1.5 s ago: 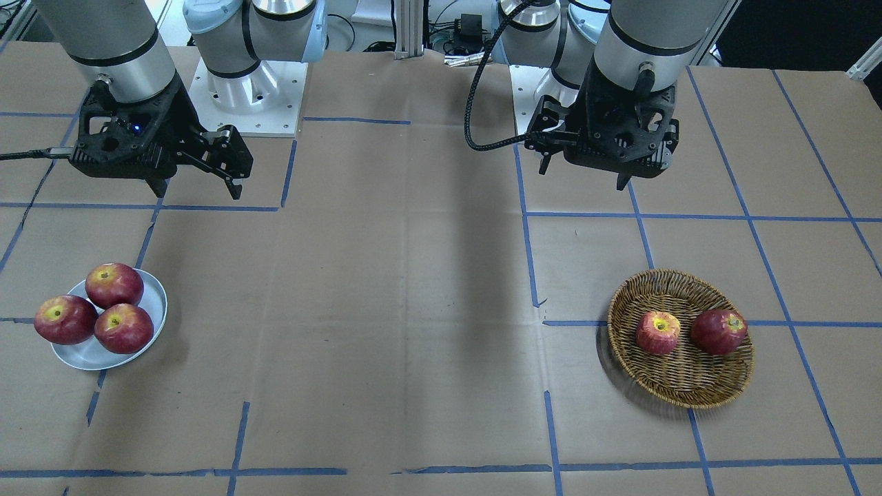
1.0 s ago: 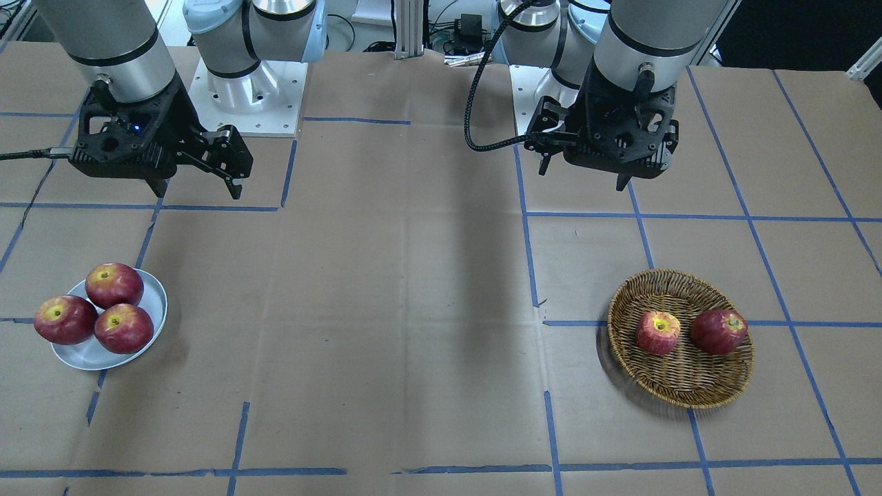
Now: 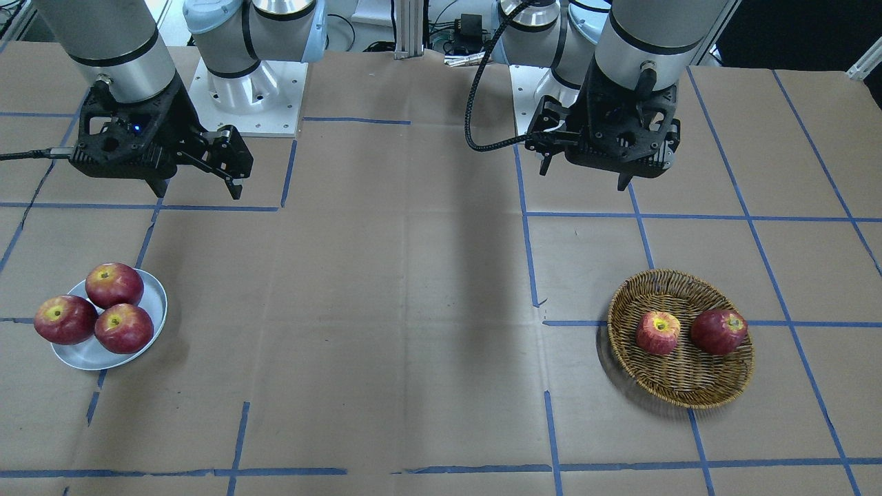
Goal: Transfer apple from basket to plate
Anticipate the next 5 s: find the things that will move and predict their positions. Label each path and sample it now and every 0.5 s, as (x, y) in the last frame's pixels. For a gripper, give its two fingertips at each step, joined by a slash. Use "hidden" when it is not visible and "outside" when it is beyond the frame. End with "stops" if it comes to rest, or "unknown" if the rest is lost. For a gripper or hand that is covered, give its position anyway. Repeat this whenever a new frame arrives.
red-yellow apple: (659, 332) (659, 332) (659, 332) (658, 333) (658, 335) (657, 336) (648, 333) (601, 331) (523, 330) (445, 329) (402, 328)
robot's left gripper: (617, 185)/(546, 170) (622, 185)/(551, 171) (650, 242)/(586, 221) (700, 292)/(645, 271) (694, 323)/(644, 303) (677, 338)/(634, 319) (665, 338)/(637, 326) (594, 324)/(564, 315) (476, 316)/(448, 310) (429, 325)/(402, 319) (420, 329)/(394, 322)

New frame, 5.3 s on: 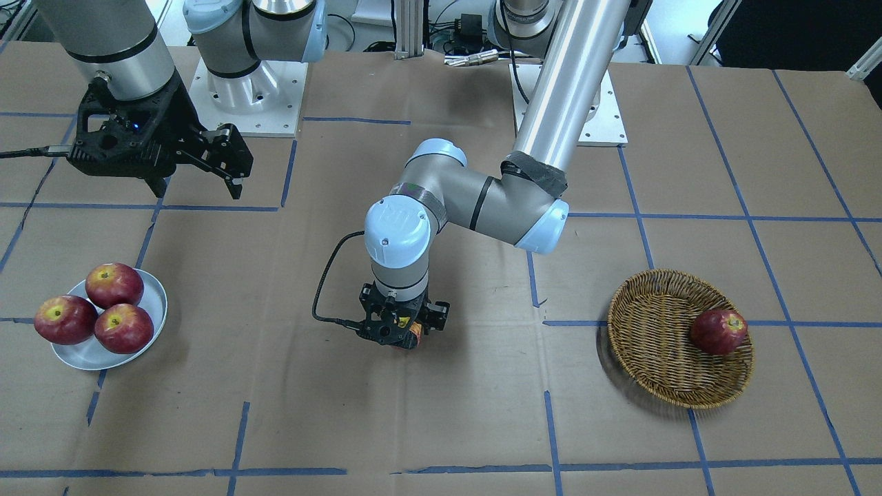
red-yellow apple: (401, 329) (401, 329) (401, 329) (401, 329) (401, 329) (401, 329) (401, 329) (400, 329) (382, 326) (262, 301) (145, 278)
robot's left gripper: (423, 329)/(390, 321) (442, 320)/(390, 308) (561, 215)/(495, 199) (623, 186)/(553, 169) (627, 200)/(557, 184) (626, 206)/(557, 190) (623, 209)/(555, 194) (623, 210)/(555, 195) (622, 211)/(555, 195) (631, 212)/(563, 198) (641, 215)/(573, 202)
robot's right gripper: (236, 194)/(167, 192) (237, 194)/(168, 193) (235, 197)/(166, 194) (274, 209)/(208, 204) (368, 247)/(307, 241) (416, 297)/(361, 290) (424, 327)/(373, 321) (421, 334)/(377, 328) (409, 333)/(379, 329) (317, 308)/(284, 303) (175, 282)/(138, 279)

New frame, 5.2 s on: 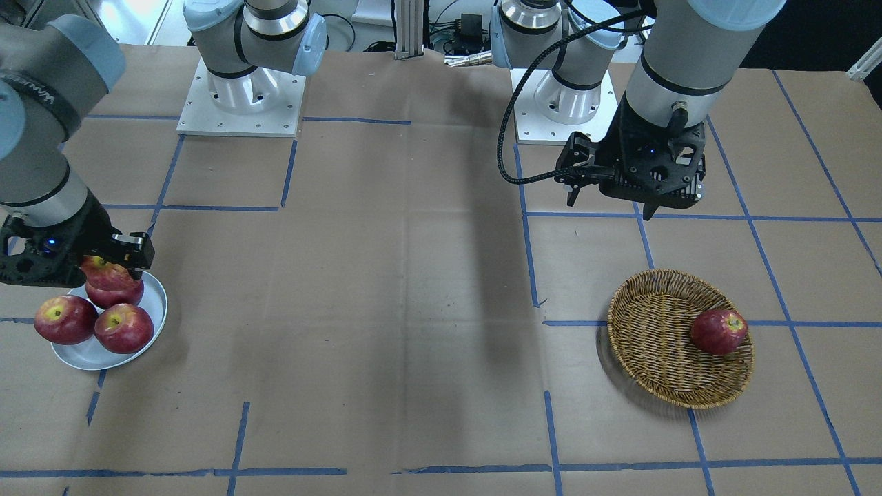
red-yellow apple: (105, 271) (77, 284) (69, 292) (74, 297) (78, 299) stops
robot's right gripper: (139, 275)/(103, 274) (100, 285)/(65, 285) (102, 299)/(68, 298) (104, 303)/(70, 303) (106, 303)/(52, 302) (84, 295)/(17, 293) (133, 234)/(61, 234) (223, 193)/(152, 195) (237, 189)/(166, 190) stops

